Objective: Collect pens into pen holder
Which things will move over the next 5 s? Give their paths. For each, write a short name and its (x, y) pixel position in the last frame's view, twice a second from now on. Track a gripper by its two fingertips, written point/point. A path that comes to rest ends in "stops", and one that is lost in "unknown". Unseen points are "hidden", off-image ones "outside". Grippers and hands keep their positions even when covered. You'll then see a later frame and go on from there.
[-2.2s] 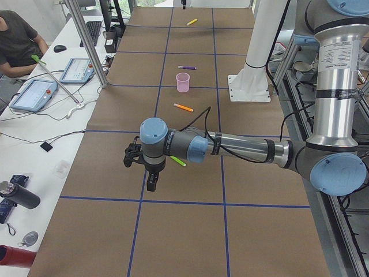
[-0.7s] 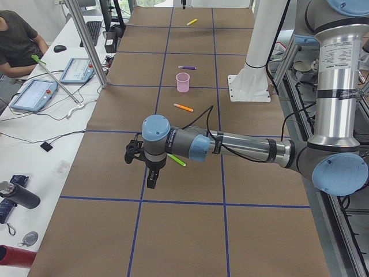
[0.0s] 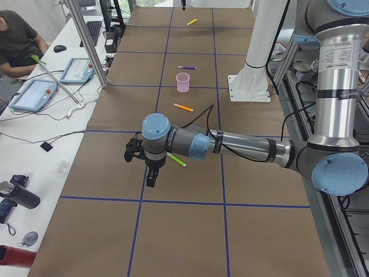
robot's right gripper: (184, 11)/(183, 6) (184, 12)/(182, 7) (185, 14)/(182, 9) (188, 15)/(183, 12) (191, 19)/(185, 16) (192, 22)/(187, 19) (192, 22)/(187, 20) (192, 23)/(188, 21) stops

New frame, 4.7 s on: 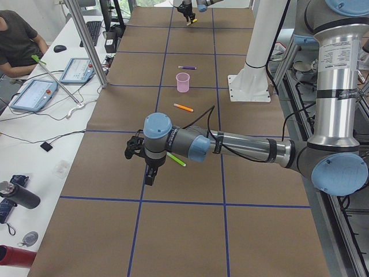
yellow pen: (192, 22) (192, 22) (192, 22) (191, 22) (190, 22) (185, 22) (177, 27) (170, 41) (170, 50) (171, 57) (174, 61)
robot's left gripper: (151, 183)/(157, 164) (151, 183)/(157, 164) (151, 183)/(157, 164) (150, 182)/(157, 164) (150, 182)/(157, 163) (147, 177)/(155, 160) (146, 158)/(156, 143) (149, 146)/(158, 132) stops
robot's right gripper: (192, 24)/(188, 22) (192, 24)/(189, 23) (193, 24)/(189, 23) (192, 24)/(190, 24) (190, 25)/(189, 24) (185, 24)/(184, 23) (175, 28)/(175, 27) (169, 41)/(169, 40) (166, 51)/(166, 51) (167, 57)/(167, 56) (171, 62)/(171, 61)

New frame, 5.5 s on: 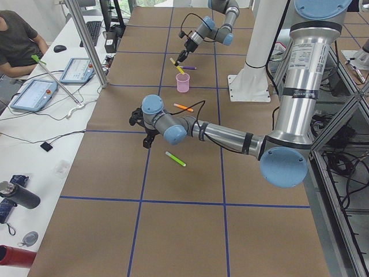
yellow pen: (177, 66) (180, 78) (181, 80) stops
robot's left gripper: (149, 146)/(158, 132) (150, 147)/(158, 133) (153, 149)/(161, 135) (161, 150)/(169, 140) (164, 152)/(174, 143) (167, 152)/(177, 142) (168, 155)/(177, 146) (168, 157)/(177, 148) (168, 158)/(176, 150) (167, 158)/(175, 151) (168, 160)/(175, 153)
robot's right gripper: (175, 67)/(175, 67) (175, 70)/(175, 69) (177, 68)/(176, 65) (176, 58)/(175, 56) (173, 49)/(173, 46) (173, 42)/(173, 39) (173, 38)/(172, 35) stops

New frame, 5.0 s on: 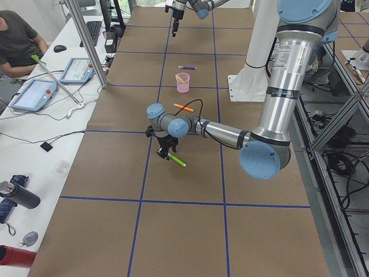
green pen: (176, 159) (176, 151) (176, 142) (176, 128) (176, 98) (176, 72) (179, 71) (179, 72) (184, 77) stops
robot's left gripper: (168, 160)/(175, 153) (169, 161)/(174, 155) (172, 156)/(174, 154) (169, 125)/(171, 123) (169, 91)/(171, 89) (172, 68)/(173, 67) (176, 67)/(177, 66) (175, 67)/(177, 66) (176, 69)/(179, 68) (170, 71)/(178, 66) (159, 82)/(167, 75)
robot's right gripper: (174, 37)/(173, 34) (174, 38)/(173, 35) (173, 38)/(173, 35) (173, 37)/(172, 34) (172, 37)/(171, 33) (171, 36)/(170, 33) (170, 36)/(170, 32) (170, 36)/(170, 32) (170, 36)/(170, 33) (172, 44)/(172, 41) (181, 60)/(183, 56)

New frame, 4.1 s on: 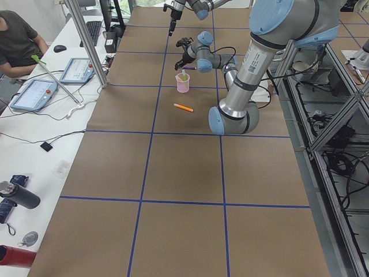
robot's left gripper: (176, 69)/(179, 68) (169, 72)/(177, 67) (158, 83)/(166, 76) (155, 92)/(162, 82) stops
robot's right gripper: (170, 37)/(170, 33) (172, 46)/(173, 43) (182, 61)/(184, 57) (182, 63)/(183, 58) (180, 64)/(181, 59) (182, 64)/(183, 60) (184, 67)/(185, 62) (185, 68)/(186, 63) (186, 70)/(187, 65) (187, 70)/(188, 67) (187, 69)/(188, 68)

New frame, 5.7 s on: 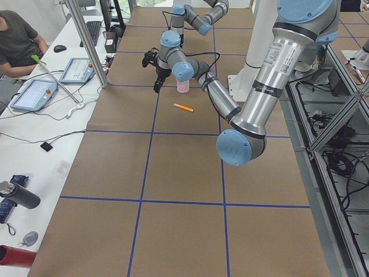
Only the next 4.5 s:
robot's left gripper: (157, 92)/(162, 82) (157, 95)/(162, 84) (157, 97)/(162, 86) (157, 99)/(163, 88) (157, 101)/(163, 89) (165, 97)/(171, 87) (175, 106)/(181, 99) stops
robot's right gripper: (177, 63)/(178, 62) (176, 66)/(176, 65) (179, 70)/(179, 69) (180, 73)/(181, 72) (179, 73)/(182, 70) (173, 61)/(177, 56) (171, 52)/(173, 46) (169, 48)/(171, 43) (170, 45)/(172, 40) (171, 45)/(172, 39)

